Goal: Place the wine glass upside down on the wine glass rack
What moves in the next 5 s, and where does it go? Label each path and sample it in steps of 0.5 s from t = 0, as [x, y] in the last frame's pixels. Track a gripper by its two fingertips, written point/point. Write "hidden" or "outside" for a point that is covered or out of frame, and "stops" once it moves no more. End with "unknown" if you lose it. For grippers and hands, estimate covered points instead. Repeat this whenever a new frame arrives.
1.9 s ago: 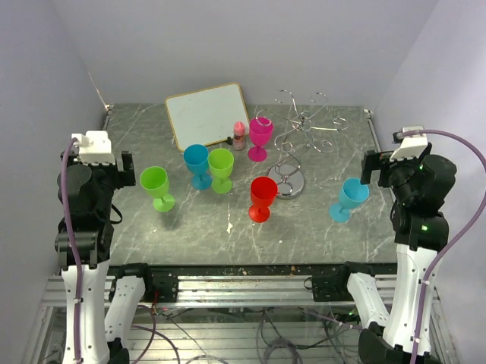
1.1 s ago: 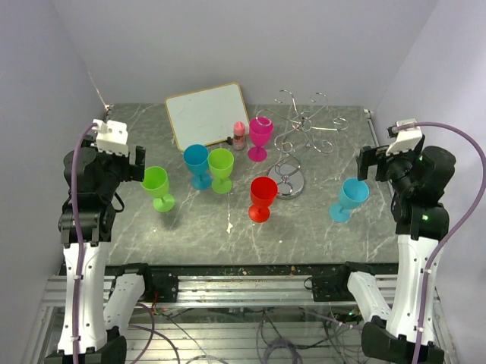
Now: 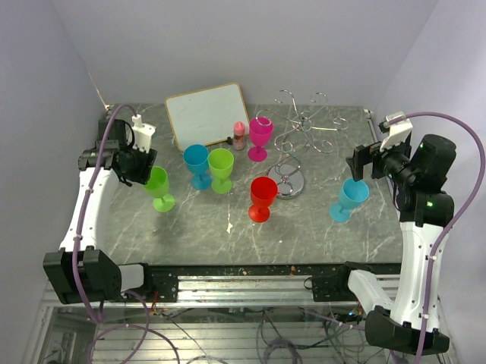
green plastic wine glass: [157, 187] [157, 185] [147, 164] [148, 143] [170, 107] [198, 64] [223, 64] [230, 65] [233, 67] [239, 66] [274, 58]
robot's left gripper: [135, 172]/[150, 177] [145, 177]/[147, 178] [138, 160]/[138, 160] [126, 137]/[126, 137] [154, 93]/[154, 93] [172, 57]/[172, 57] [204, 57]/[204, 57] [208, 58]/[208, 58] [210, 60]/[210, 60] [208, 63]/[218, 71] [178, 75]/[204, 94]
robot's right gripper: [347, 158]/[378, 145] [346, 159]/[376, 147] [345, 161]/[374, 149] [355, 156]/[386, 145] [358, 134]/[388, 120] [337, 106]/[356, 90] [286, 96]/[299, 76] [264, 79]/[276, 64] [263, 72]/[266, 69] [273, 64]/[274, 64] [318, 54]/[320, 54]

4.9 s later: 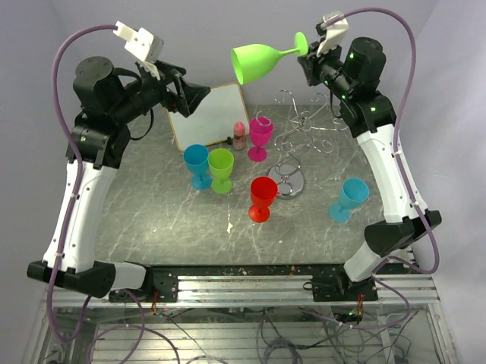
green plastic wine glass: [263, 59] [308, 54] [320, 65] [311, 83] [304, 100] [300, 111] [300, 116] [302, 117] [303, 118] [306, 119] [313, 118]
robot's left gripper: [187, 71]/[211, 88] [164, 89]/[190, 110] [164, 94]/[189, 116] [162, 98]/[187, 120] stops
robot's right gripper: [300, 57]/[301, 57] [357, 50]/[358, 49] [352, 58]/[353, 57] [336, 61]/[337, 60] [322, 73]/[322, 72] [317, 85]/[317, 84] [318, 89]/[318, 87] [320, 88]/[320, 86] [325, 90]/[325, 88] [329, 92]/[330, 91] [337, 95]/[337, 93]

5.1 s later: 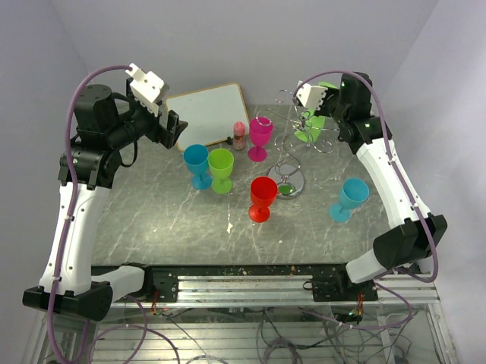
green plastic wine glass: [314, 118] [309, 115] [305, 116] [302, 115] [300, 117] [299, 119] [301, 120] [303, 123] [309, 124] [309, 114] [310, 115]
robot's right gripper: [337, 94]/[337, 93] [332, 91]/[332, 90] [327, 92]/[328, 91] [326, 91]/[327, 90] [323, 96]/[324, 94] [321, 97]/[322, 95] [320, 99]/[322, 96] [320, 101]/[322, 97] [320, 100]/[322, 96] [321, 101]/[324, 96] [325, 105]/[329, 97]

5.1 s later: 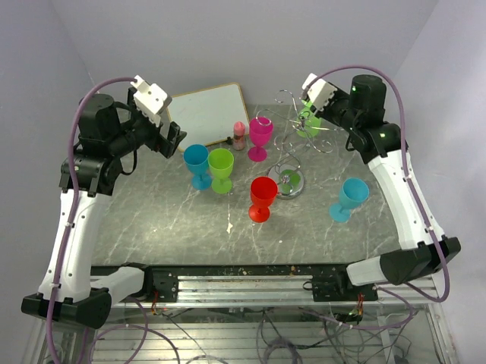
blue plastic wine glass: [197, 165] [197, 165] [197, 165] [197, 165] [195, 166] [184, 158] [169, 150] [176, 122] [183, 102] [188, 96] [191, 96]
robot's left gripper: [162, 110]/[186, 133] [160, 122]/[184, 140] [172, 133]/[193, 145] [182, 150]/[190, 154] [187, 156]/[189, 157] [177, 147]/[177, 147] [156, 144]/[156, 144] [155, 111]/[155, 111] [159, 92]/[159, 92] [163, 87]/[163, 87] [168, 89]/[168, 89]
robot's right gripper: [326, 104]/[332, 96] [340, 110]/[369, 86] [347, 120]/[378, 96] [342, 125]/[370, 102] [341, 128]/[369, 105] [342, 128]/[370, 105] [336, 119]/[363, 97] [299, 102]/[319, 79] [243, 106]/[254, 82] [223, 113]/[231, 96] [220, 107]/[226, 99]

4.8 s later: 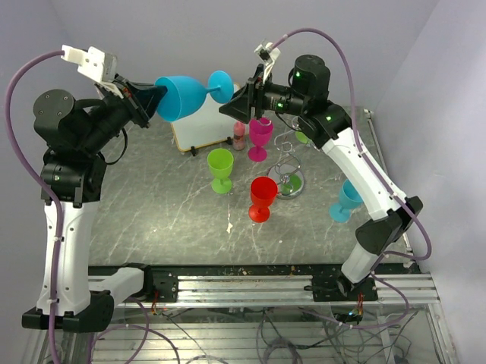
blue plastic wine glass: [191, 96] [192, 98] [194, 100] [211, 101] [235, 99] [253, 113] [264, 119] [275, 119] [281, 114] [280, 109] [281, 109]
robot's left gripper: [166, 87]/[166, 87] [168, 88]/[168, 88] [168, 92]/[171, 94] [142, 99]/[172, 115] [139, 113]/[169, 130] [142, 115]/[171, 132] [145, 114]/[173, 131] [145, 114]/[173, 131] [147, 117]/[175, 134] stops
robot's right gripper: [219, 109]/[227, 100] [220, 99]/[225, 95] [223, 94]/[224, 94] [240, 91]/[241, 90] [267, 79]/[268, 78] [280, 92]/[281, 90] [289, 95]/[290, 94] [297, 94]/[297, 93] [303, 90]/[304, 89] [299, 83]/[300, 82] [299, 85]/[299, 83]

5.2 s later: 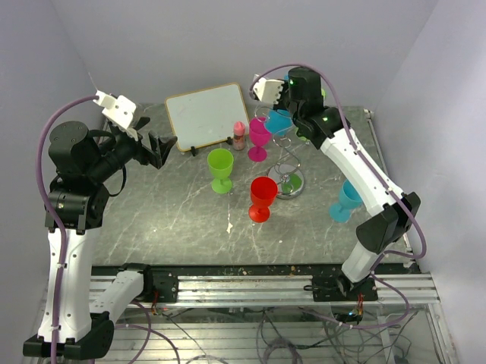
blue plastic wine glass: [282, 111] [283, 111] [283, 110] [280, 109] [274, 111] [273, 119] [273, 123] [274, 123] [277, 122] [279, 120] [279, 118]
robot's right gripper: [299, 86]/[299, 85] [300, 85]/[301, 84] [298, 83]/[298, 81] [294, 82]/[294, 81] [286, 84]/[286, 83] [282, 92]/[282, 91] [284, 96]/[284, 95] [284, 99]/[284, 97] [281, 102]/[282, 98] [282, 106]/[284, 96] [284, 110]/[288, 96]

